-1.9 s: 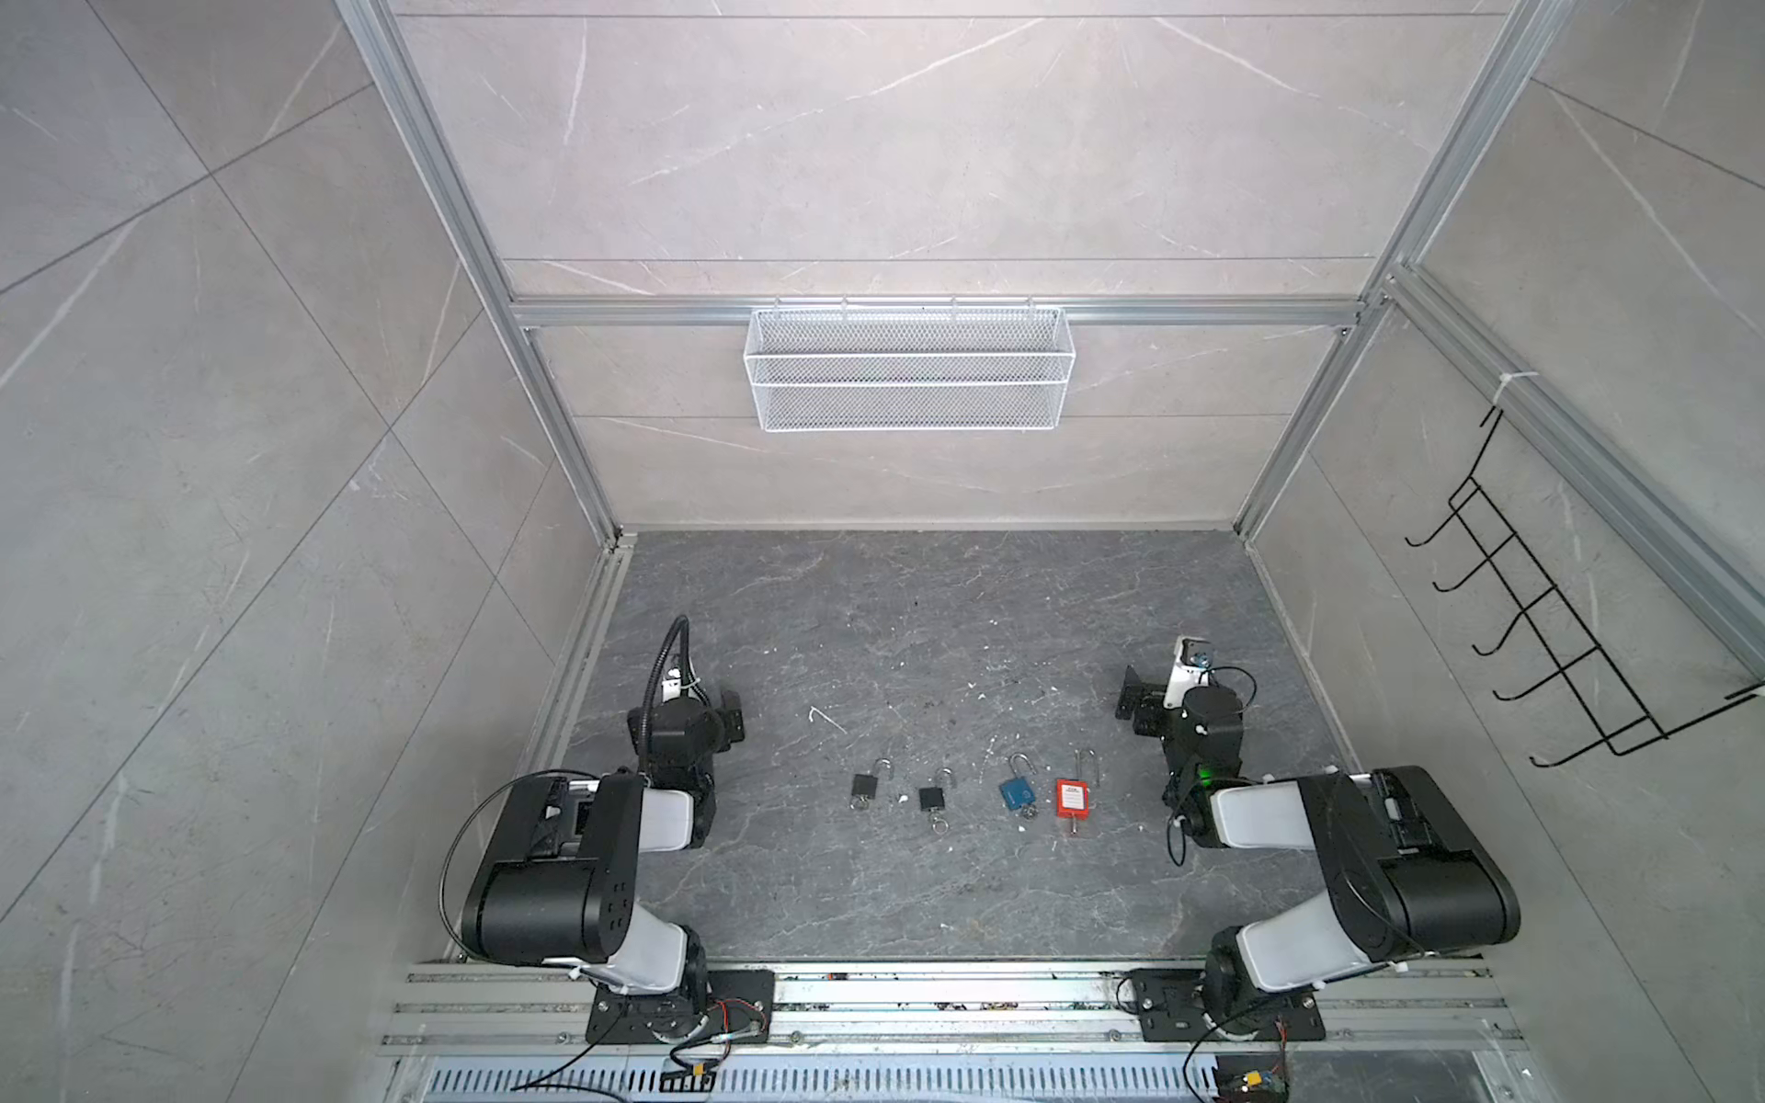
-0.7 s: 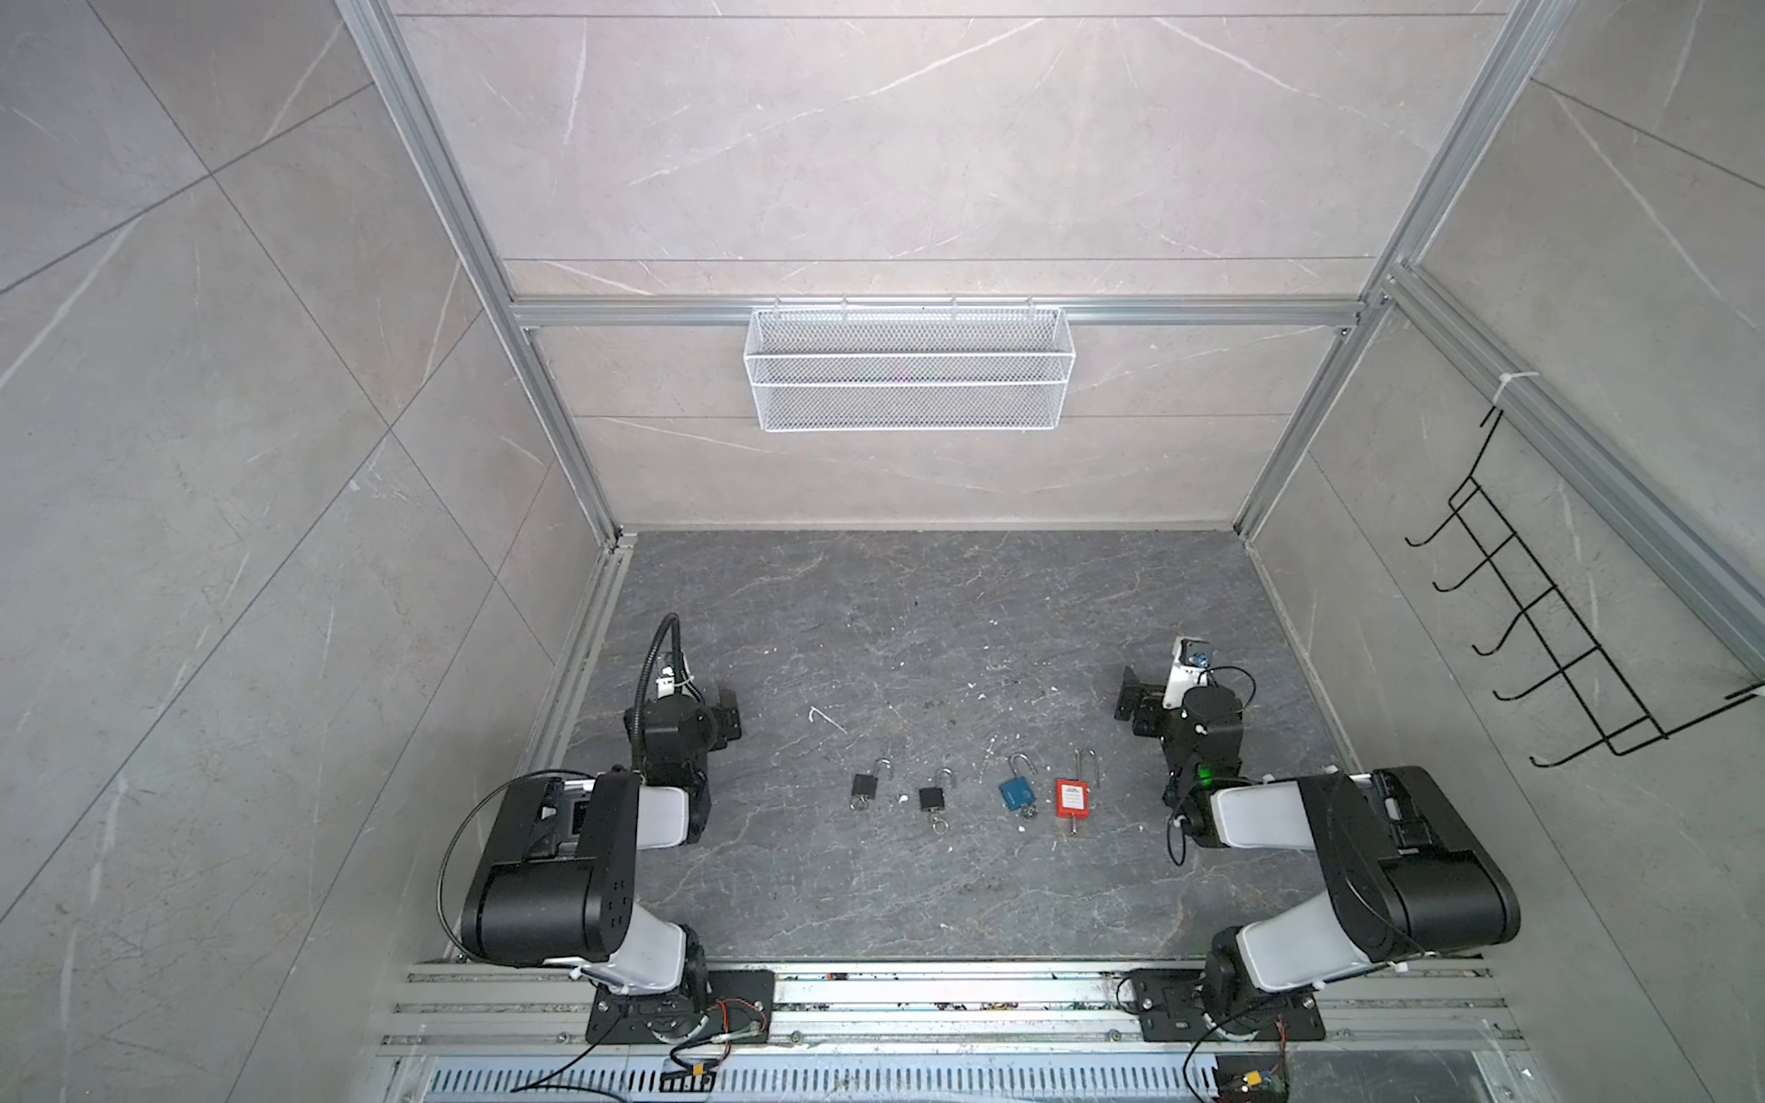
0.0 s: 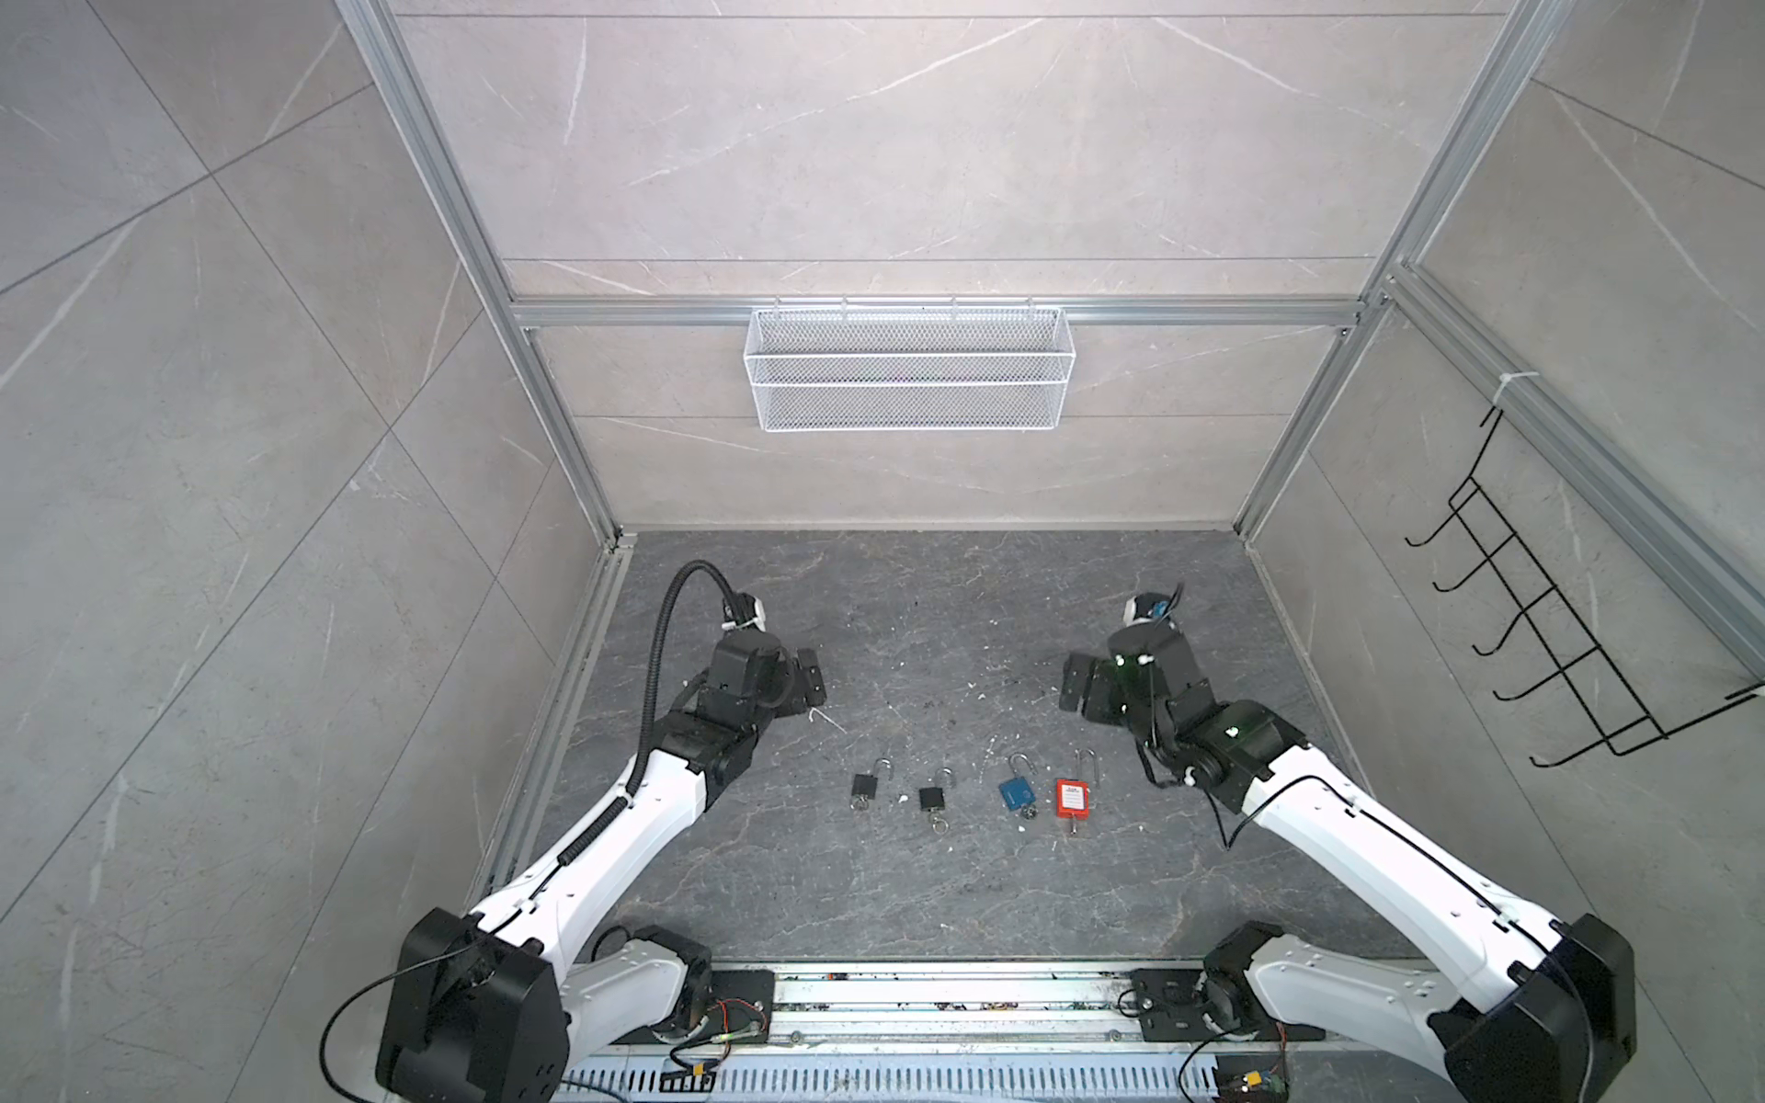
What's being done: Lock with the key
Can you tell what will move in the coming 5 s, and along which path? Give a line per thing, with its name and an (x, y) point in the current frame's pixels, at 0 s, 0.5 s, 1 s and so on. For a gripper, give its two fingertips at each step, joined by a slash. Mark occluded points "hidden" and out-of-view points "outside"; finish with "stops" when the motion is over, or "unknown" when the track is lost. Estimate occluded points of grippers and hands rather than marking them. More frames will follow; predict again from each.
red padlock: (1073, 794) (1073, 794) hidden hidden hidden hidden hidden (1026, 778) (1005, 775) (976, 766) (963, 764)
left gripper: (734, 667)/(819, 659) (791, 709)/(863, 720) (813, 709)/(877, 724) (825, 709)/(884, 725) (831, 707)/(889, 724) (838, 704)/(896, 722) (853, 702)/(907, 726) (884, 702)/(934, 731) (913, 706)/(957, 739) (936, 719)/(971, 751) (943, 727)/(971, 758)
right gripper: (1067, 662)/(1153, 670) (1064, 769)/(1125, 780) (1053, 789)/(1107, 802) (1046, 799)/(1097, 812) (1049, 800)/(1093, 810) (1052, 800)/(1092, 808) (1054, 800)/(1092, 808) (1029, 793)/(1064, 793) (995, 793)/(1022, 778) (968, 785)/(993, 768) (955, 781)/(983, 764)

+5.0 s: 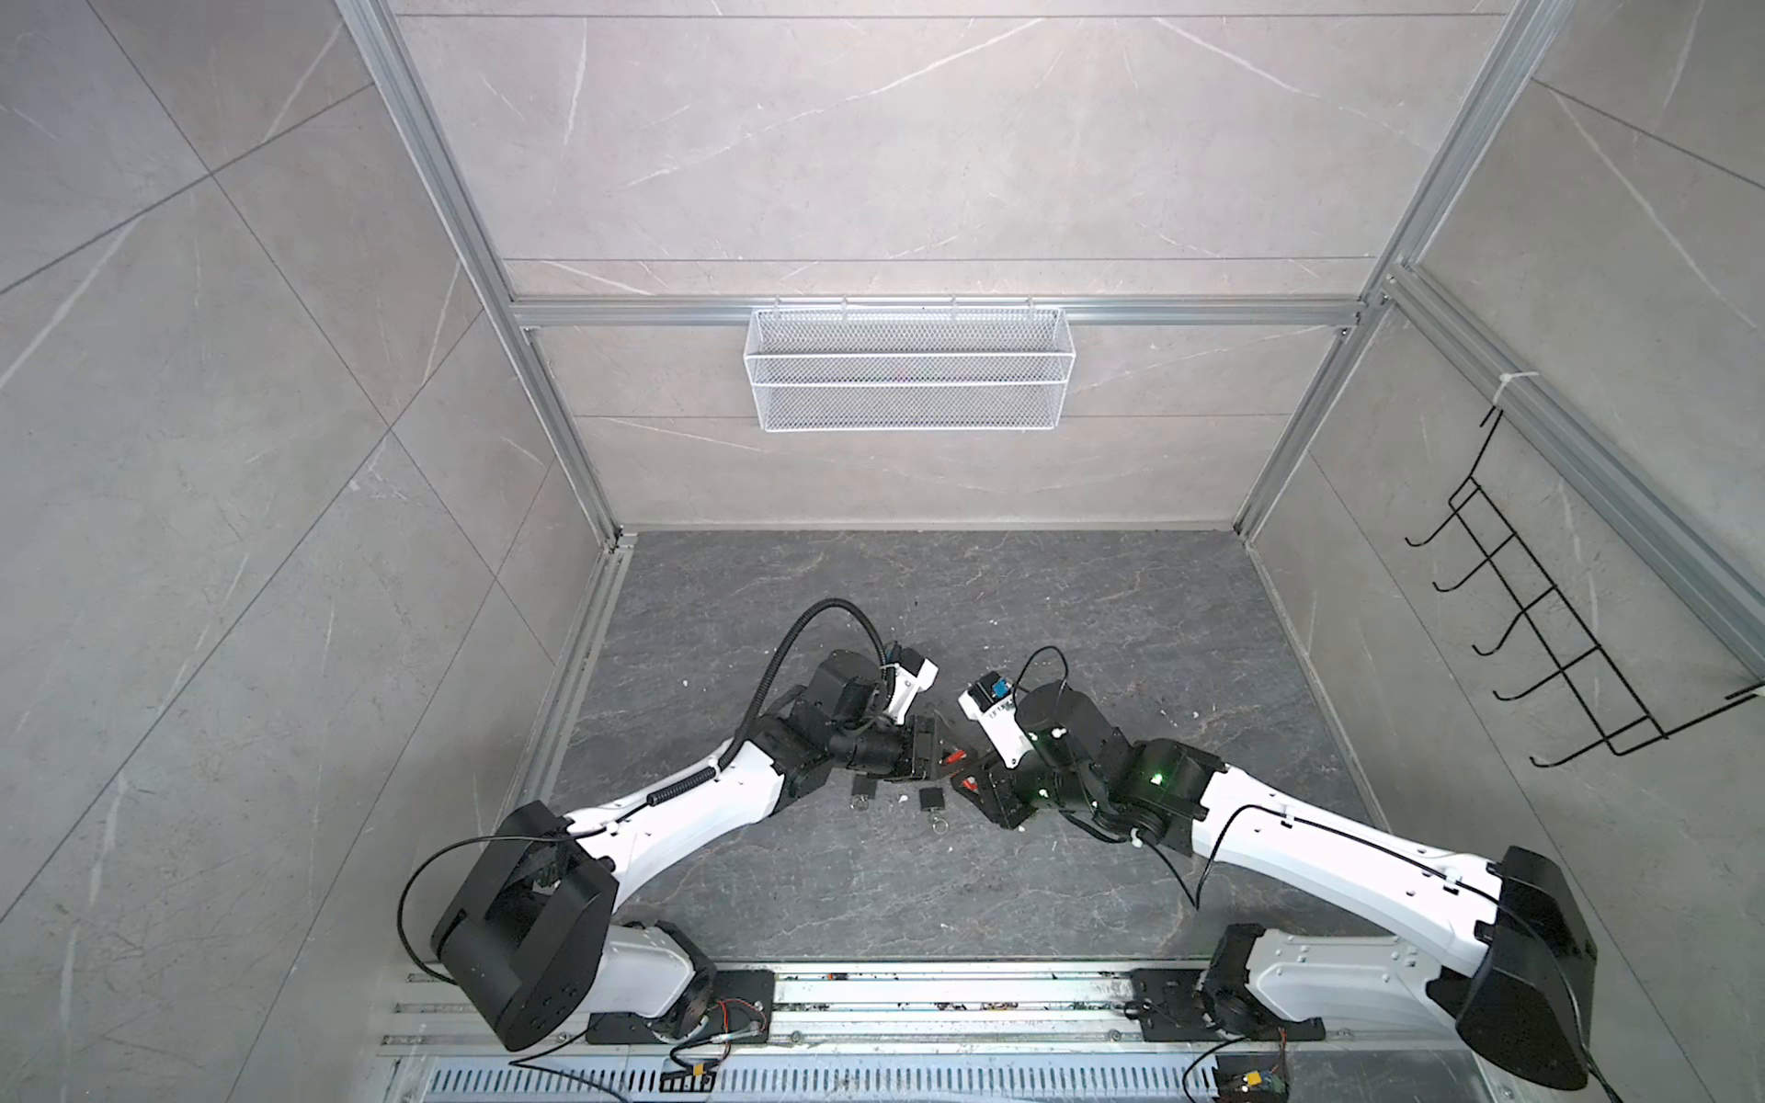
red padlock: (962, 764) (962, 758) (959, 746) (948, 731) (946, 705) (950, 697) (954, 689) stops
small silver key: hidden hidden hidden (965, 747) (974, 724) (979, 713) (985, 706) (985, 706) (986, 704) (989, 705) hidden
left gripper: (943, 728)/(971, 758) (949, 732)/(967, 754) (950, 730)/(962, 745) (936, 717)/(947, 731) (933, 691)/(944, 705) (937, 683)/(948, 697) (940, 676)/(952, 689) stops
right gripper: (954, 780)/(982, 764) (954, 774)/(980, 758) (960, 763)/(985, 745) (977, 740)/(1006, 726) (996, 712)/(1015, 704) (986, 712)/(999, 703) (984, 708)/(995, 697) (982, 706)/(993, 695) (982, 706)/(993, 695) (976, 704)/(986, 693) (971, 696)/(980, 685)

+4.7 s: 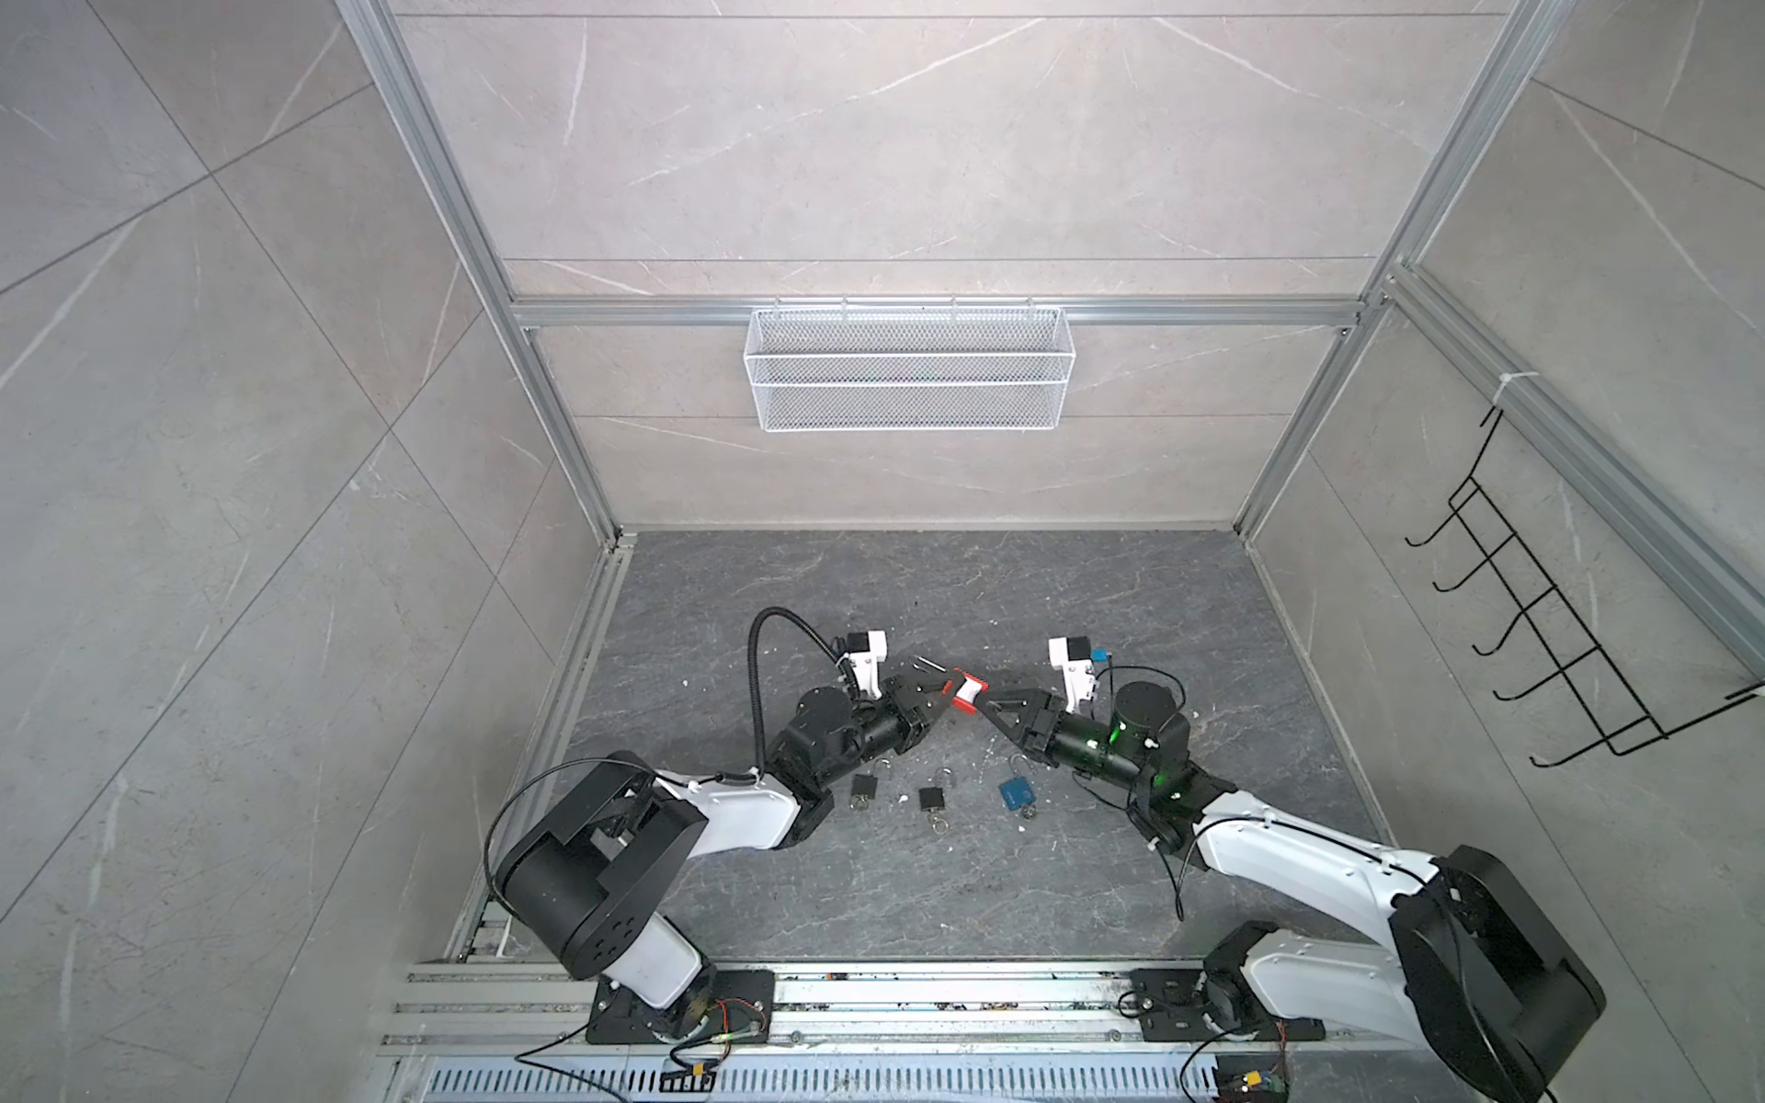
red padlock: (962, 689) (964, 682) (969, 676) (987, 686) (998, 713) stops
small silver key: (990, 706) hidden hidden hidden hidden hidden hidden hidden hidden (1032, 706) (1034, 706)
left gripper: (949, 676)/(960, 689) (950, 669)/(960, 683) (942, 661)/(951, 675) (904, 652)/(919, 669) (906, 680)/(928, 698) (925, 686)/(942, 700) (931, 685)/(939, 702) (934, 695)/(941, 708) (934, 697)/(939, 709) (939, 689)/(942, 703) (961, 690)/(964, 704)
right gripper: (974, 703)/(982, 692) (969, 692)/(979, 681) (971, 684)/(981, 673) (996, 693)/(1004, 682) (1006, 716)/(1014, 705) stops

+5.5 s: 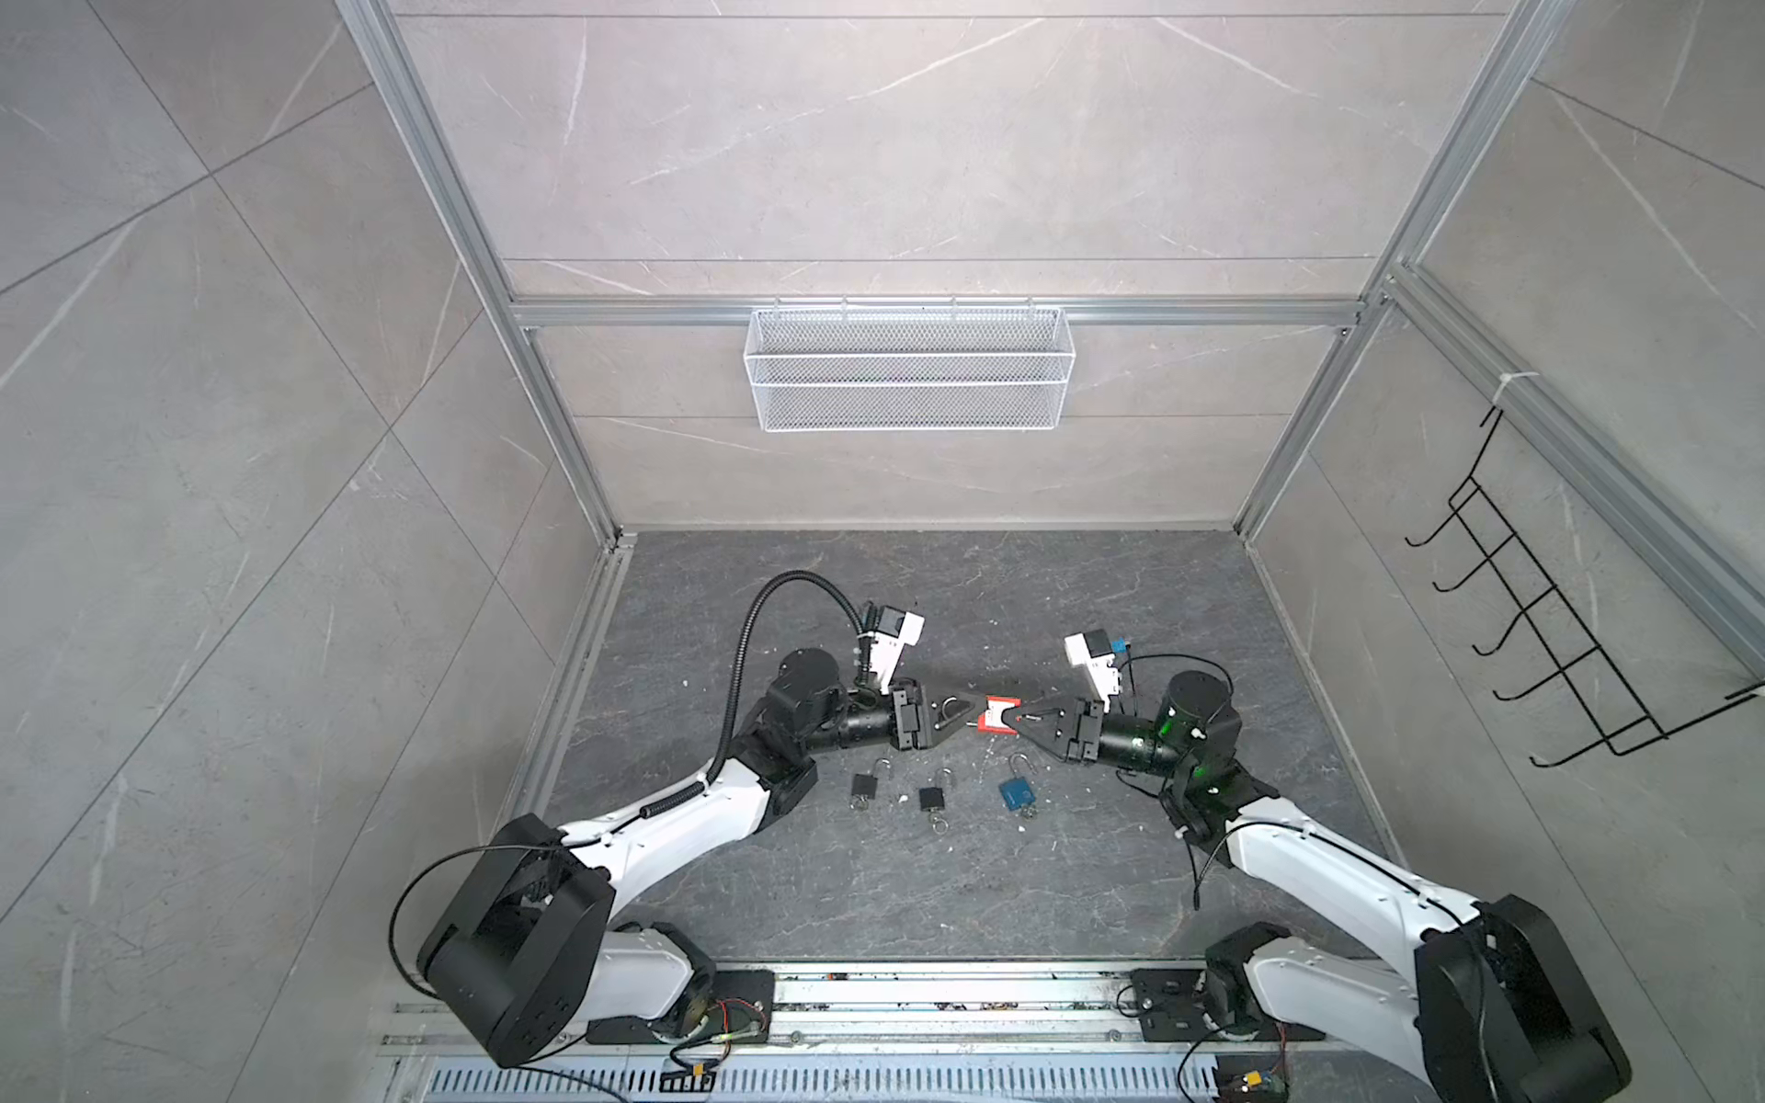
right gripper: (1001, 720)/(1007, 709) (1002, 708)/(1008, 697) (1003, 697)/(1009, 686) (1006, 691)/(1012, 679) (1013, 696)/(1021, 680) (1020, 701)/(1030, 681) (1017, 702)/(1029, 680) (1010, 699)/(1022, 680) (1016, 695)/(1022, 685) stops

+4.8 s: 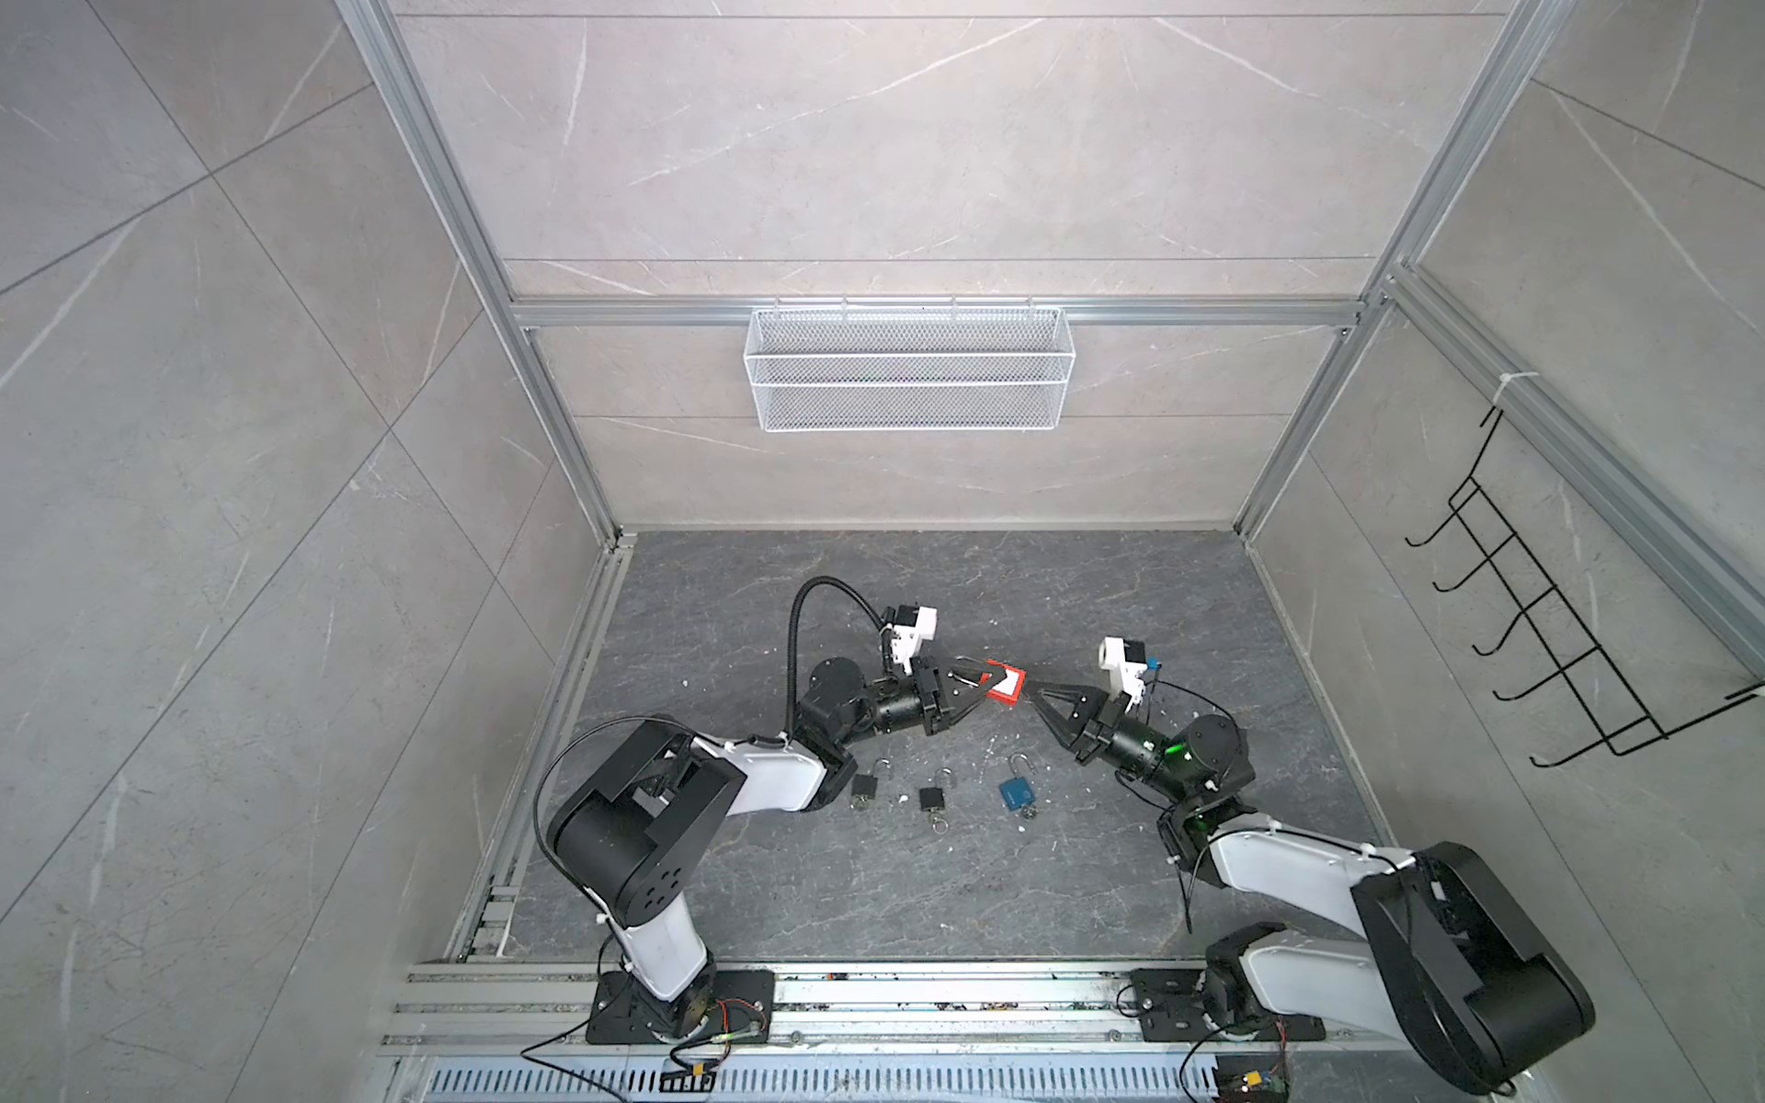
red padlock: (1001, 681) (1001, 684) (997, 693) (990, 698) (940, 667) (973, 692) (1005, 717) (1041, 736) (1071, 738) (1073, 753) (1077, 754)
small silver key: (1031, 692) (1029, 692) (1024, 701) (1018, 706) (1012, 703) (1051, 714) (1091, 725) (1120, 733) stops
left gripper: (996, 670)/(1001, 681) (996, 673)/(1001, 684) (991, 682)/(997, 690) (985, 687)/(990, 698) (938, 659)/(943, 667) (970, 683)/(976, 691) (1003, 706)/(1008, 715) (1040, 725)/(1043, 733) (1077, 729)/(1075, 737) (1081, 745)/(1076, 753) (1089, 712)/(1097, 736)
right gripper: (1029, 692)/(1031, 687) (1029, 695)/(1031, 689) (1024, 701)/(1027, 696) (1018, 709)/(1020, 703) (1020, 709)/(1023, 703) (1059, 720)/(1062, 714) (1097, 730)/(1100, 725) (1125, 739)/(1128, 733) stops

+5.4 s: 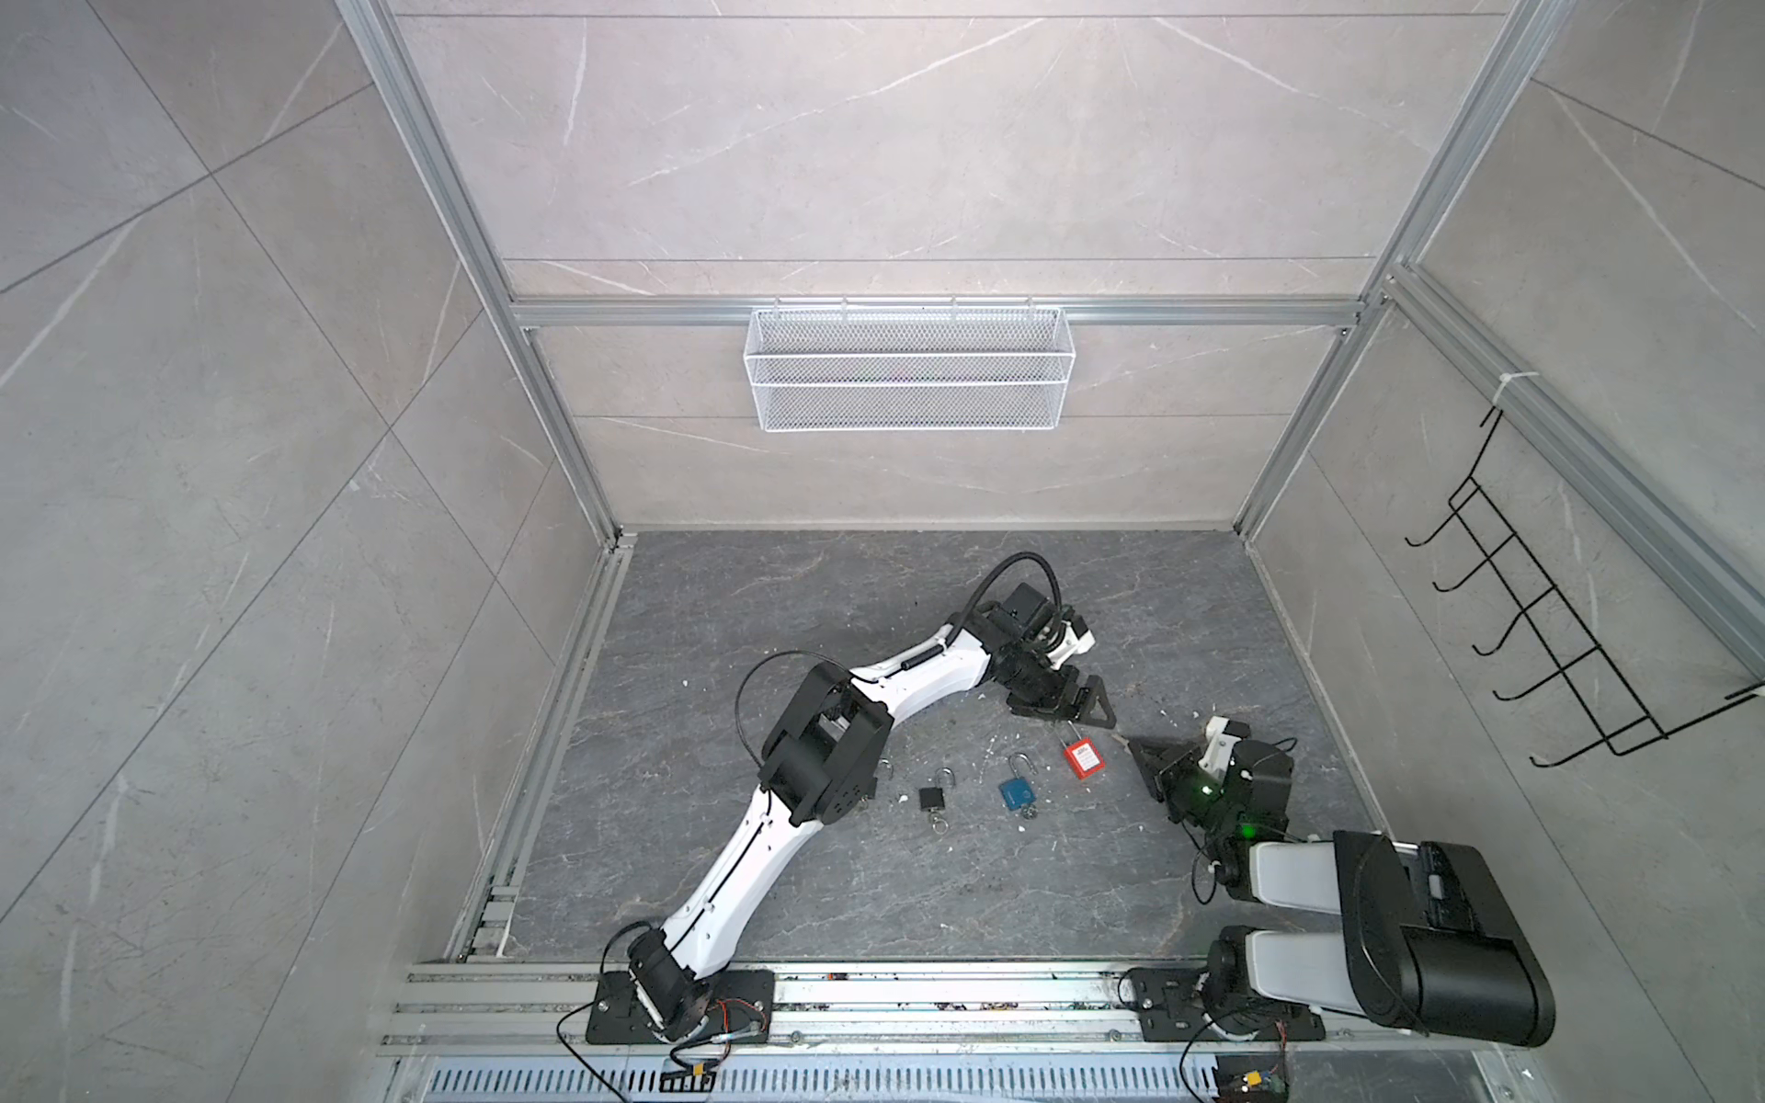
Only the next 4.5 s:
left gripper: (1095, 687)/(1114, 722) (1070, 670)/(1084, 711) (1048, 668)/(1053, 709) (1022, 679)/(1019, 719) (985, 716)/(977, 759) (968, 739)/(949, 791) (966, 744)/(946, 794) (954, 733)/(941, 770) stops
right gripper: (1128, 742)/(1131, 736) (1111, 745)/(1125, 733) (1116, 749)/(1138, 731) (1125, 746)/(1154, 727) (1130, 730)/(1164, 713) (1109, 742)/(1142, 720) (1044, 795)/(1059, 750) (1014, 810)/(1016, 760) (1007, 811)/(1011, 767) (1009, 809)/(1018, 775)

